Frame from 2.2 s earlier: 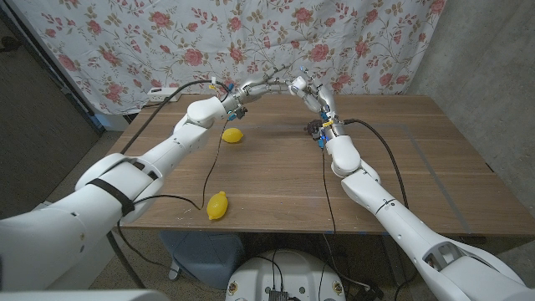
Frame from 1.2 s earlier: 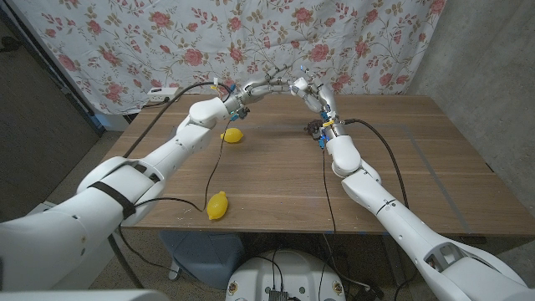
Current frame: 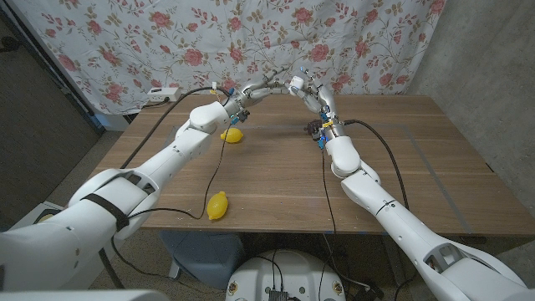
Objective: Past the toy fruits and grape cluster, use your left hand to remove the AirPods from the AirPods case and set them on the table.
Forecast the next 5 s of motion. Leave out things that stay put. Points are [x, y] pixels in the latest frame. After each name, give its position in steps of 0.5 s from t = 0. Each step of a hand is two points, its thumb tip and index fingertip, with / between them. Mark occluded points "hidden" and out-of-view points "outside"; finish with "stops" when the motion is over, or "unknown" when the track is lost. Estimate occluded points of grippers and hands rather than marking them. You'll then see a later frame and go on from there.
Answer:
white AirPods case: [297, 84] [296, 84] [295, 84] [297, 85] [300, 85] [304, 85] [309, 83] [314, 80] stops
white earbud: [291, 85] [290, 85] [289, 85] [287, 84] [286, 83] [284, 83] [283, 86] [284, 95] [286, 103] [287, 105] [287, 108]
white earbud: [295, 80] [294, 80] [293, 80] [295, 80] [298, 81] [302, 81] [307, 79] [312, 75] stops
left robot hand: [289, 89]/[289, 83] [288, 89]/[288, 83] [287, 89]/[287, 82] [286, 87]/[285, 81] [285, 85]/[284, 80] [283, 85]/[281, 80] [282, 87]/[280, 82] [282, 94]/[280, 88] [284, 101]/[282, 96] [285, 103]/[284, 98] [286, 106]/[284, 101]
right robot hand: [296, 91]/[303, 79] [295, 91]/[303, 79] [295, 91]/[302, 79] [297, 91]/[303, 80] [300, 92]/[307, 80] [304, 92]/[310, 80] [310, 89]/[315, 78] [315, 85]/[321, 75] stops

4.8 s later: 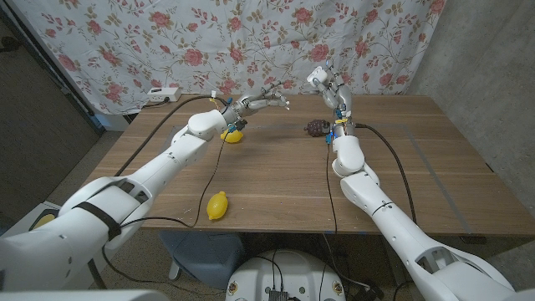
white earbud: [288, 105] [287, 111] [285, 120] [283, 126] [280, 131] [277, 135] [273, 138] [261, 142] stops
left robot hand: [286, 104]/[285, 99] [285, 109]/[284, 104] [284, 118]/[282, 113] [282, 124]/[280, 119] [279, 129]/[277, 124] [276, 132]/[275, 127] [274, 133]/[274, 129] [270, 132]/[274, 129] [271, 130]/[275, 126] [273, 122]/[277, 117] [275, 113]/[279, 106]

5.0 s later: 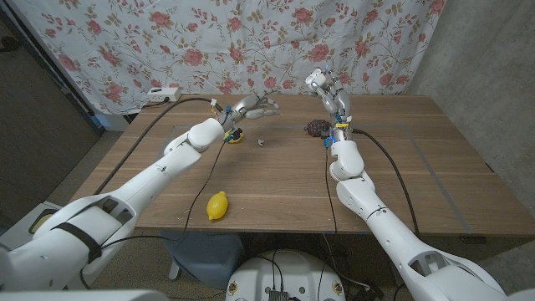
white AirPods case: [316, 79] [315, 80] [314, 82] [314, 83] [313, 85] [312, 86] [312, 86] [310, 86] [308, 87] stops
white earbud: [314, 75] [313, 76] [313, 78] [312, 79] [312, 81] [311, 82] [310, 82] [308, 82] [307, 83] [305, 84] [302, 84]
left robot hand: [275, 113]/[279, 106] [276, 106]/[280, 98] [276, 99]/[280, 92] [277, 94]/[281, 88] [278, 89]/[282, 84] [279, 87]/[283, 81] [280, 82]/[285, 76] [283, 81]/[288, 74] [286, 82]/[292, 77] stops
right robot hand: [316, 85]/[322, 74] [315, 86]/[321, 75] [314, 88]/[320, 77] [314, 89]/[320, 78] [313, 91]/[319, 80] [312, 92]/[318, 81] [312, 92]/[317, 81] [310, 92]/[316, 81] [308, 93]/[314, 82] stops

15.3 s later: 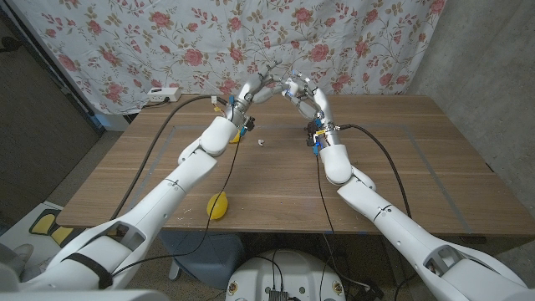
white AirPods case: [291, 89] [290, 88] [292, 89] [300, 89] [304, 89] [308, 88] [311, 86] [314, 84] [317, 83] stops
white earbud: [285, 84] [283, 83] [284, 82] [285, 82] [283, 81] [281, 80] [279, 80] [278, 85] [276, 91] [274, 96] [273, 98]
left robot hand: [283, 88]/[283, 82] [281, 86]/[281, 80] [282, 86]/[281, 80] [283, 85]/[281, 79] [281, 84]/[279, 79] [279, 83]/[277, 79] [278, 84]/[275, 79] [276, 89]/[273, 84] [274, 94]/[271, 90] [272, 98]/[270, 94] [271, 100]/[268, 95]
right robot hand: [293, 98]/[298, 82] [293, 97]/[297, 82] [294, 98]/[298, 83] [301, 98]/[307, 84] [305, 97]/[311, 84] [308, 95]/[315, 83] [311, 94]/[318, 81] [315, 92]/[321, 79] [318, 90]/[324, 78] stops

